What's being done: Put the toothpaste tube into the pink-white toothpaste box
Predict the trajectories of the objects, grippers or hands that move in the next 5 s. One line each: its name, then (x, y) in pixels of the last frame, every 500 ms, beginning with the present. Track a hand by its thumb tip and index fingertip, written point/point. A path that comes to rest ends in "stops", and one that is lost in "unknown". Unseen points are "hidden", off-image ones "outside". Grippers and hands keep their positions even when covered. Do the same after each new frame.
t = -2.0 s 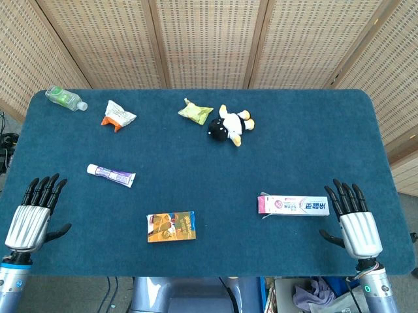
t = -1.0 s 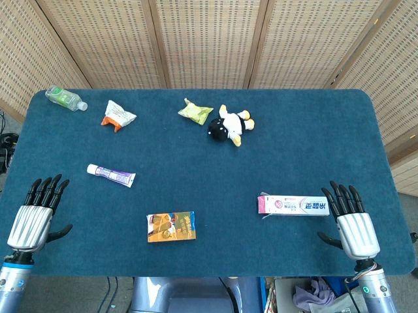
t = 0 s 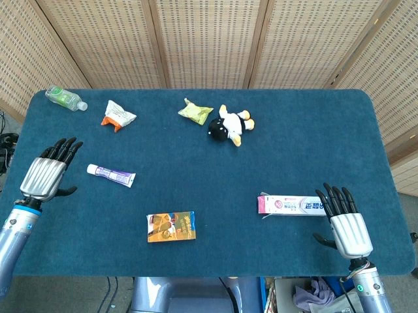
purple toothpaste tube: (112, 175) (112, 175) (112, 175) (112, 175) (112, 175) (112, 175) (113, 177) (115, 171) (112, 165) (113, 162) (111, 160)
left robot hand: (76, 188)/(82, 142) (80, 179)/(89, 146) (88, 181)/(95, 152) (96, 183)/(103, 158) (98, 181)/(104, 160) (99, 181)/(105, 163) (101, 181)/(106, 168) (103, 176)/(106, 163) (100, 169)/(102, 156) (101, 167)/(101, 154) (99, 166)/(98, 153)
right robot hand: (313, 234)/(316, 190) (313, 234)/(315, 190) (313, 233)/(315, 190) (314, 233)/(317, 189) (316, 231)/(320, 188) (316, 231)/(319, 188) (317, 231)/(322, 186) (317, 230)/(322, 186) (312, 229)/(315, 184) (306, 217)/(300, 173) (303, 219)/(297, 181)

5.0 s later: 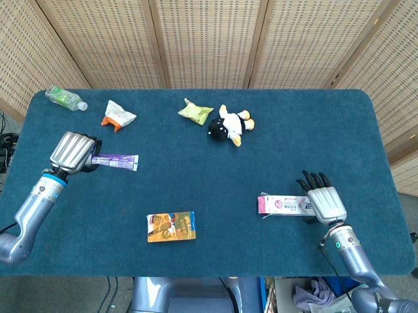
purple toothpaste tube: (111, 160) (112, 161) (112, 161) (117, 163) (132, 172) (151, 186) (158, 192) (161, 191) (167, 191) (173, 192) (175, 191)
pink-white toothpaste box: (293, 205) (293, 205) (293, 205) (288, 203) (267, 199) (248, 195) (240, 193) stops
left robot hand: (99, 166)/(98, 153) (100, 166)/(99, 153) (99, 166)/(99, 153) (104, 168)/(104, 155) (119, 176)/(120, 163) (137, 189)/(140, 176) (145, 195)/(148, 181) (149, 196)/(150, 182) (155, 196)/(155, 182) (161, 196)/(161, 183) (163, 196)/(163, 183)
right robot hand: (303, 219)/(297, 181) (296, 220)/(291, 185) (291, 218)/(287, 189) (288, 214)/(289, 189) (267, 210)/(268, 185) (249, 206)/(249, 180) (242, 205)/(241, 178) stops

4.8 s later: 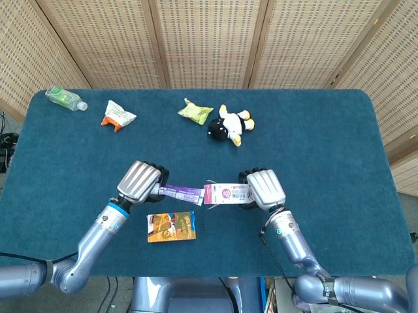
purple toothpaste tube: (176, 192) (175, 190) (173, 188) (164, 190) (168, 191) (175, 192) (179, 192) (181, 193) (177, 192) (174, 198) (170, 201)
pink-white toothpaste box: (238, 194) (237, 194) (234, 195) (232, 195) (231, 196) (229, 197) (227, 198) (228, 199) (226, 200) (224, 202) (222, 204)
left robot hand: (163, 197)/(164, 184) (162, 195)/(162, 182) (161, 193)/(160, 180) (152, 194)/(151, 181) (155, 196)/(154, 183) (161, 196)/(161, 183) (166, 197)/(165, 184) (171, 200)/(169, 187) (166, 198)/(165, 186) (163, 204)/(162, 191) (158, 207)/(158, 193)
right robot hand: (240, 205)/(240, 179) (238, 205)/(238, 179) (236, 207)/(235, 180) (234, 208)/(233, 181) (233, 208)/(232, 181) (231, 209)/(230, 182) (229, 210)/(227, 183) (226, 211)/(224, 184) (224, 213)/(222, 185) (222, 214)/(220, 187) (220, 216)/(218, 189)

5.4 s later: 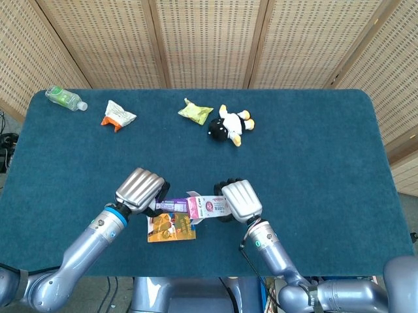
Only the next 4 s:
purple toothpaste tube: (174, 205) (179, 205) (192, 206) (205, 203) (216, 198) hidden hidden hidden hidden
pink-white toothpaste box: (220, 205) (218, 207) (218, 206) (219, 202) (228, 194) (257, 186) (287, 196) (294, 208) (294, 213)
left robot hand: (162, 211)/(163, 198) (167, 211)/(166, 197) (178, 212)/(177, 197) (183, 212)/(189, 193) (184, 206)/(196, 179) (175, 197)/(182, 182) (136, 198)/(146, 173) (113, 207)/(121, 175) (97, 216)/(100, 180)
right robot hand: (217, 218)/(216, 191) (216, 219)/(214, 192) (216, 219)/(214, 192) (218, 215)/(215, 188) (226, 207)/(227, 179) (254, 199)/(257, 172) (285, 208)/(289, 182) (293, 220)/(294, 190) (296, 222)/(296, 183)

